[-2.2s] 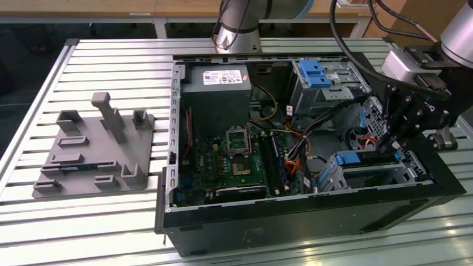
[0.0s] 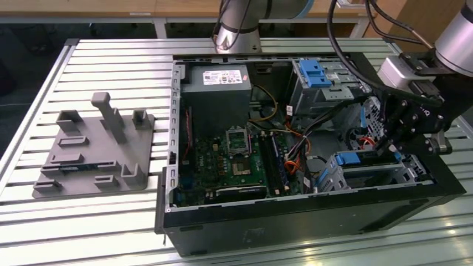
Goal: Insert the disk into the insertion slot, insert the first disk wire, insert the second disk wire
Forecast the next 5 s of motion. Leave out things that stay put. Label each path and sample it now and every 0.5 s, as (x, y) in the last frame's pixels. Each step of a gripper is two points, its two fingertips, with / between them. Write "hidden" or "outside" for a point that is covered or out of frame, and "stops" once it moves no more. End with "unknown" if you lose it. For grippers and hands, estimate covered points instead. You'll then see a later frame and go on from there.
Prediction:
gripper: (380, 153)/(382, 157) (379, 150)/(385, 159) (383, 141)/(391, 154) (390, 130)/(399, 143) (392, 128)/(401, 142) (392, 128)/(401, 141) (392, 128)/(401, 141) (390, 126)/(399, 138) (385, 119)/(394, 131) (374, 106)/(382, 116) (367, 107)/(375, 116)

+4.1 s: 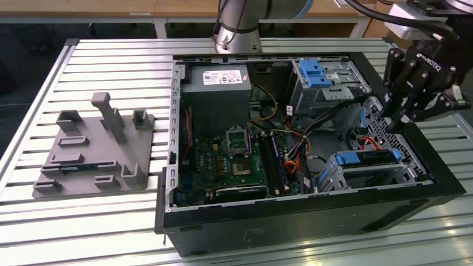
gripper: (384, 118)/(393, 129) (372, 106)/(380, 116) (365, 108)/(374, 117) (361, 110)/(370, 118) (359, 113)/(367, 120) (359, 116)/(368, 123) (360, 120)/(370, 127) (359, 123)/(369, 130) (358, 126)/(367, 133) stops

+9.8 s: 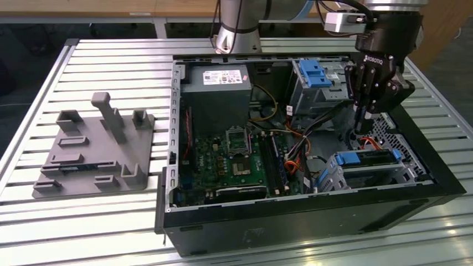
gripper: (358, 130)/(362, 133) (358, 130)/(362, 133) (359, 131)/(361, 133) (359, 131)/(361, 133) (365, 131)/(367, 132) (366, 132)/(367, 133) (366, 133)/(367, 134) (366, 135)/(368, 136) (366, 136)/(367, 138) stops

